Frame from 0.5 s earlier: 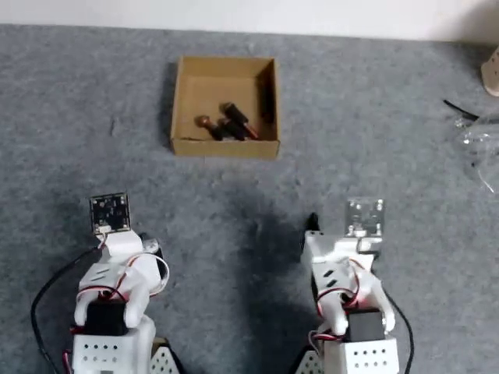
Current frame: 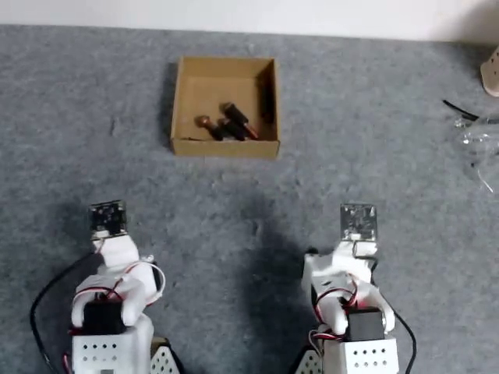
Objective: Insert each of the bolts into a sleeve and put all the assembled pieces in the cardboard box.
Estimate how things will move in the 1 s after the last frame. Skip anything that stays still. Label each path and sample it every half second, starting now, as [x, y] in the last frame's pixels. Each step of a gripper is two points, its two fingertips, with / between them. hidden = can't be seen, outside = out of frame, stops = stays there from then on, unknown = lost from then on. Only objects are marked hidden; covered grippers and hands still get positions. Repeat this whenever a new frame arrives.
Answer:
right gripper: [312, 251]/[312, 249] [312, 261]/[312, 259] [312, 261]/[312, 259]

